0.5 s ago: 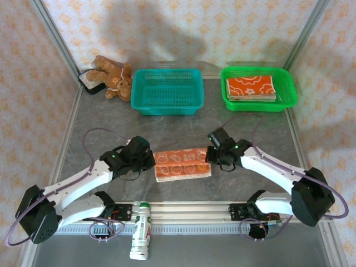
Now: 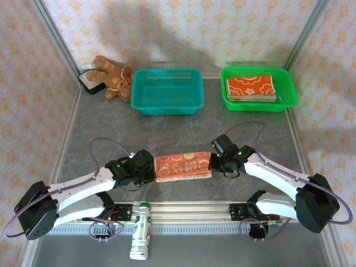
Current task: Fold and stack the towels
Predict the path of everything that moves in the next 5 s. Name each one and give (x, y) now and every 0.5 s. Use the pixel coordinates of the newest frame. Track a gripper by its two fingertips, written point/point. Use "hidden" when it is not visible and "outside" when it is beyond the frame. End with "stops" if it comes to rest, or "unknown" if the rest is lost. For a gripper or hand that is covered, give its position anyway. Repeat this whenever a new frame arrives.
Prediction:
orange bunny-print towel: (183, 167) (183, 167) (183, 167) (183, 167) (187, 163) (203, 144) (213, 118) (222, 95) (229, 81) (234, 79) (240, 79)
robot's left gripper: (154, 176)/(154, 176) (151, 178)/(157, 176) (154, 168)/(160, 167) (155, 170)/(158, 169) (154, 170)/(161, 168) (152, 150)/(172, 147) (144, 145)/(165, 141) (140, 143)/(162, 139) (138, 143)/(160, 139) (134, 140)/(156, 136) (132, 138)/(154, 133)
robot's right gripper: (213, 165)/(213, 165) (210, 172)/(215, 173) (206, 163)/(215, 165) (204, 166)/(213, 167) (206, 164)/(206, 164) (223, 136)/(223, 136) (225, 109)/(225, 109) (227, 79)/(227, 79) (235, 71)/(235, 71) (242, 71)/(242, 71) (257, 72)/(257, 72)

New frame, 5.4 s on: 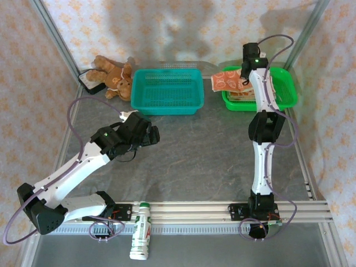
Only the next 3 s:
orange bunny-print towel: (243, 81) (247, 81) (252, 83) stops
robot's left gripper: (131, 138)/(154, 133) (131, 138)/(153, 133) (133, 139)/(155, 134) (131, 137)/(153, 132) (110, 140)/(132, 134) (98, 138)/(119, 133) (98, 131)/(118, 128)
robot's right gripper: (255, 76)/(255, 76) (261, 72)/(261, 72) (263, 71)/(266, 72) (254, 72)/(271, 78) (249, 87)/(267, 96) (235, 132)/(256, 135) (235, 129)/(255, 130)

